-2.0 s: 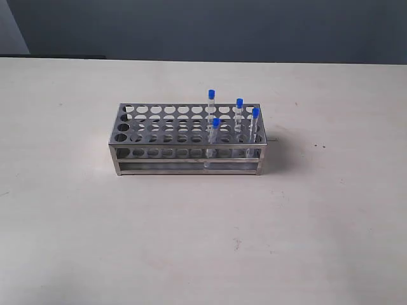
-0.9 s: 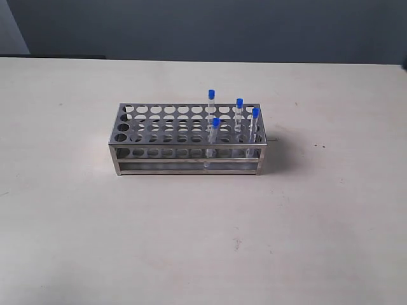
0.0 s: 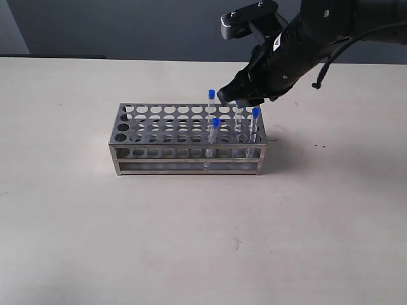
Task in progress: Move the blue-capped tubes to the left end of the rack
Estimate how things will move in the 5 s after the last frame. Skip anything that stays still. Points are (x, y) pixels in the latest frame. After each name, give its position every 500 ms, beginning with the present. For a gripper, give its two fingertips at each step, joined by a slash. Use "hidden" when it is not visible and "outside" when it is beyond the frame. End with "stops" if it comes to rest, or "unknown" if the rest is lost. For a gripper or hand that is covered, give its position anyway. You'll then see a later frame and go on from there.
blue-capped test tube: (253, 133) (253, 133) (257, 102) (215, 66) (140, 81) (125, 91) (129, 112) (125, 118) stops
robot's right gripper: (235, 103)/(252, 95) (238, 119)/(256, 108) (247, 90)/(255, 86) (217, 40)/(225, 36) (118, 63)/(125, 59) (112, 77)/(118, 72) (116, 100)/(122, 96) (103, 105)/(118, 97) (106, 107)/(121, 98) (108, 79)/(124, 70) (139, 54)/(157, 43)

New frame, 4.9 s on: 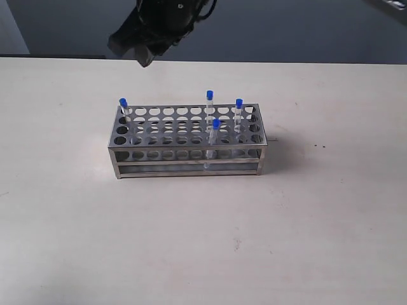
blue-capped test tube: (212, 142) (212, 142) (212, 142) (212, 142) (212, 142) (212, 142) (209, 113) (185, 81) (154, 85) (138, 106) (128, 122)
robot's right gripper: (134, 62)/(151, 52) (197, 113)/(214, 102) (206, 118)/(222, 108) (201, 119)/(217, 109) (204, 132)/(220, 123) (203, 130)/(210, 126) (200, 93)/(209, 89) (179, 56)/(188, 52) (125, 66)/(133, 63) (119, 89)/(127, 85) (120, 112)/(127, 109)

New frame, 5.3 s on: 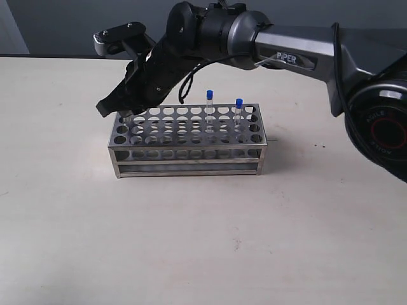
blue-capped test tube: (209, 112) (209, 112) (209, 112) (209, 112) (209, 102) (209, 83) (169, 95) (129, 107) (126, 130) (129, 135) (129, 135)
robot's right gripper: (118, 115)/(126, 111) (106, 119)/(125, 111) (189, 86)/(207, 78) (199, 107)/(216, 98) (202, 107)/(209, 104) (198, 70)/(206, 67) (138, 68)/(147, 63) (109, 93)/(117, 89) (116, 121)/(124, 117) (113, 124)/(130, 114) (187, 81)/(199, 71)

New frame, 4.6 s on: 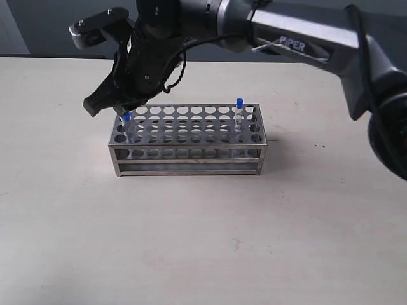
blue-capped test tube: (238, 120) (238, 120) (238, 120) (214, 105) (191, 89) (157, 96) (125, 121) (120, 129) (121, 145) (123, 148) (123, 148)
robot's right gripper: (114, 112)/(128, 104) (207, 79)/(222, 70) (222, 102)/(244, 92) (231, 103)/(236, 100) (214, 55)/(220, 52) (122, 71)/(129, 67) (101, 95)/(107, 91) (101, 112)/(106, 108) (101, 133)/(106, 130) (94, 149)/(118, 135) (88, 116)/(105, 107)

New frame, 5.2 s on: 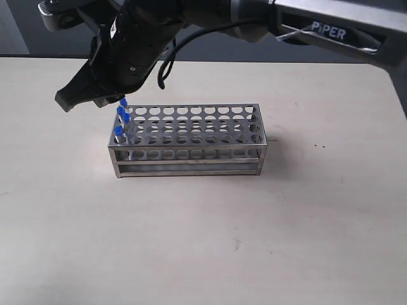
robot's right gripper: (90, 102)/(98, 98) (78, 23)/(79, 23) (96, 45)/(96, 45) outside outside outside outside outside outside stops

